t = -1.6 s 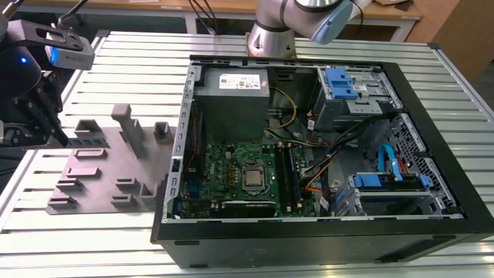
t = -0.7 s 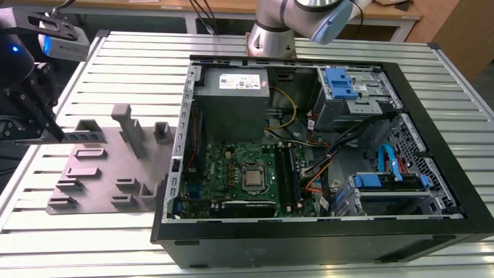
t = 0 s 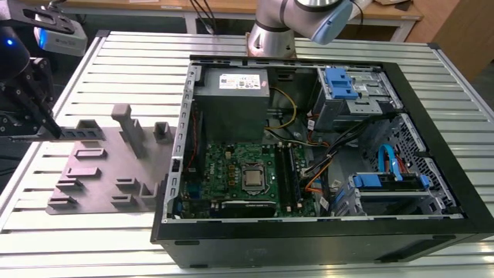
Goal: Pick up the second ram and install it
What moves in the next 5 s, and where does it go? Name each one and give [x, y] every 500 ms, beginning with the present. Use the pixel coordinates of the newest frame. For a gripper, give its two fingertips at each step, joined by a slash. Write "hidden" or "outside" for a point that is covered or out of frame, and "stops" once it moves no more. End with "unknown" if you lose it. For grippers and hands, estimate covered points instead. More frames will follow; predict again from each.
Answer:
blue RAM stick: [55, 134] [52, 131] [50, 129] [47, 126] [44, 123] [42, 120] [38, 116] [35, 113] [32, 109] [28, 104] [25, 100]
gripper: [51, 133]/[51, 134] [49, 130]/[48, 131] [46, 127]/[46, 128] [43, 124]/[43, 125] [40, 121]/[40, 122] [37, 118]/[37, 118] [34, 114]/[34, 115] [31, 111]/[31, 111] [27, 107]/[27, 108] [24, 103]/[24, 104] [20, 99]/[20, 99]

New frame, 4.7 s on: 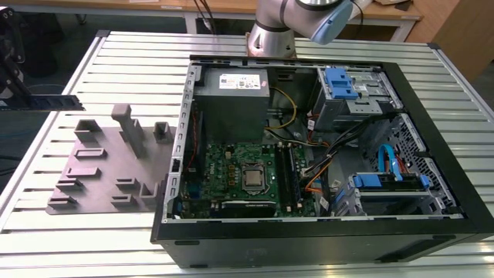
blue RAM stick: [27, 103] [24, 99] [20, 95] [17, 90] [13, 86] [9, 81] [5, 77] [2, 71] [0, 66] stops
gripper: [22, 101]/[22, 102] [19, 97]/[18, 98] [15, 93]/[14, 93] [11, 89]/[10, 89] [7, 84]/[6, 85] [2, 79]/[2, 80] outside outside outside stops

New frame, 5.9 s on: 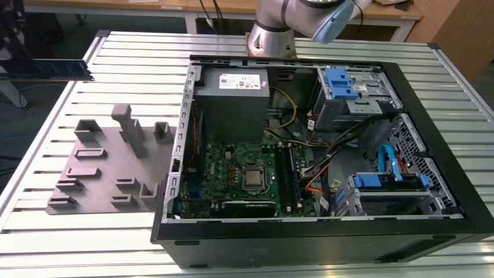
blue RAM stick: [26, 69] [48, 76] [63, 81] [80, 86] [93, 89] [104, 90] [117, 91] [131, 92] [144, 93] [157, 94] [172, 95]
gripper: [26, 68]/[25, 69] [48, 74]/[48, 75] [63, 79]/[62, 80] [78, 84]/[78, 85] [91, 87]/[90, 87] [105, 88]/[104, 89] [118, 89]/[118, 90] [130, 90]/[130, 91] [142, 91]/[142, 92] [155, 92]/[154, 93] [169, 93]/[169, 94]

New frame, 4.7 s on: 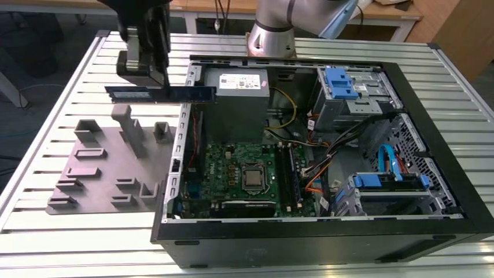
blue RAM stick: [162, 94] [177, 96] [188, 98] [194, 100] [199, 103] [205, 106] [211, 109] [217, 112] [222, 114] [230, 117] [240, 120]
gripper: [160, 92]/[160, 93] [176, 94]/[176, 94] [188, 96]/[188, 97] [193, 96]/[193, 97] [198, 101]/[198, 102] [205, 105]/[205, 106] [211, 107]/[211, 108] [216, 110]/[216, 110] [221, 112]/[220, 112] [228, 115]/[228, 116] [239, 119]/[239, 119]

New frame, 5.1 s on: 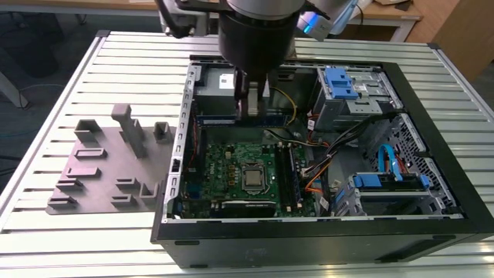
blue RAM stick: [242, 121] [251, 125] [253, 129] [253, 132] [253, 135] [253, 138] [253, 142] [253, 145] [253, 149] [253, 152] [253, 154]
gripper: [241, 120]/[241, 120] [251, 123]/[251, 124] [253, 127]/[253, 127] [253, 131]/[253, 131] [253, 134]/[253, 135] [253, 137]/[253, 138] [253, 141]/[253, 141] [252, 144]/[253, 144] [252, 147]/[252, 148] [253, 150]/[253, 151] [253, 153]/[253, 154]

